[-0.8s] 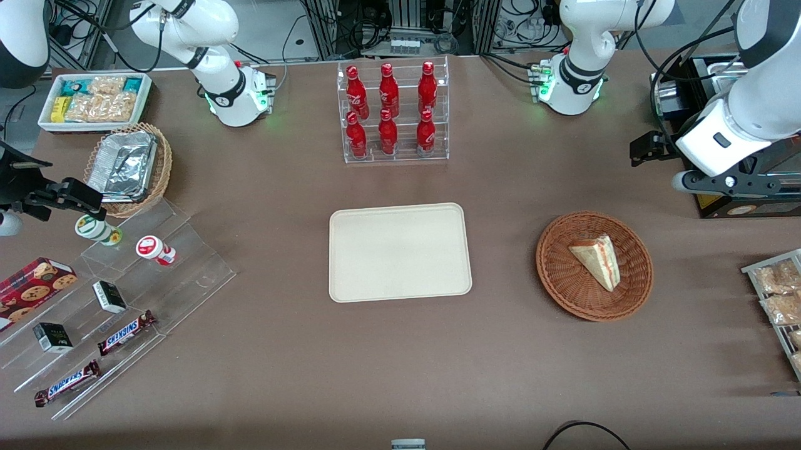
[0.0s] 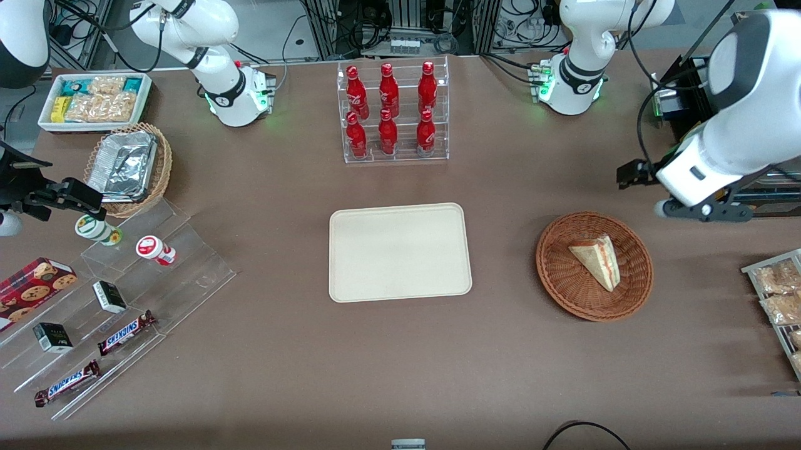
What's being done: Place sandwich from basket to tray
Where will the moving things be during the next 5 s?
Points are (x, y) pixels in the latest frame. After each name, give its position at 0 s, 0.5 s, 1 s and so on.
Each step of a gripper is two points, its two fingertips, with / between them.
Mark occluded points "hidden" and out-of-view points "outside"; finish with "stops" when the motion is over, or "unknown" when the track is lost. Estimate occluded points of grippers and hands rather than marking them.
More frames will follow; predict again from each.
triangular sandwich: (598, 260) (598, 260) (598, 260) (598, 260) (598, 260) (598, 260) (598, 260) (599, 257) (590, 251) (530, 249) (469, 247)
gripper: (623, 185)/(670, 188) (599, 216)/(640, 219) (596, 232)/(634, 233) (600, 249)/(631, 235) (598, 253)/(625, 234) (594, 259)/(618, 238) (588, 261)/(610, 240) (593, 251)/(601, 243) (588, 239)/(593, 236) (530, 231)/(536, 230) (466, 228)/(472, 227)

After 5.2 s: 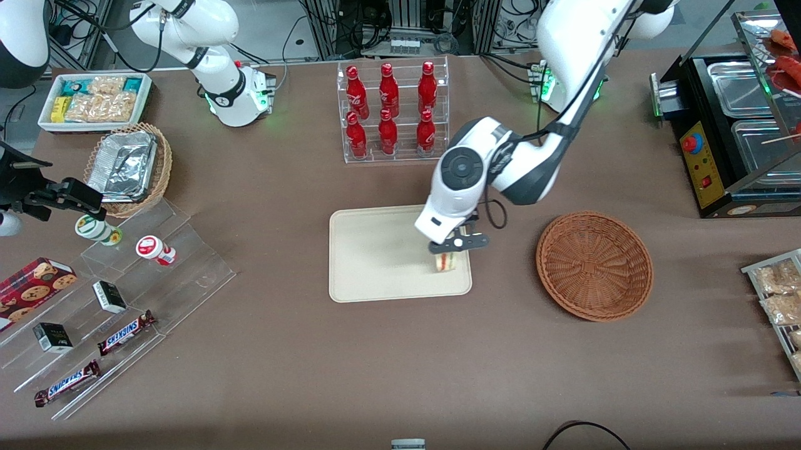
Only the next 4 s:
triangular sandwich: (443, 246) (414, 249) (404, 248) stops
gripper: (442, 228)/(448, 228) (411, 235)/(417, 234) (400, 234)/(406, 232) (397, 237)/(402, 236) (384, 242)/(411, 234) (388, 235)/(423, 226) (436, 240)/(476, 238) (519, 240)/(562, 245) (581, 217)/(625, 226)

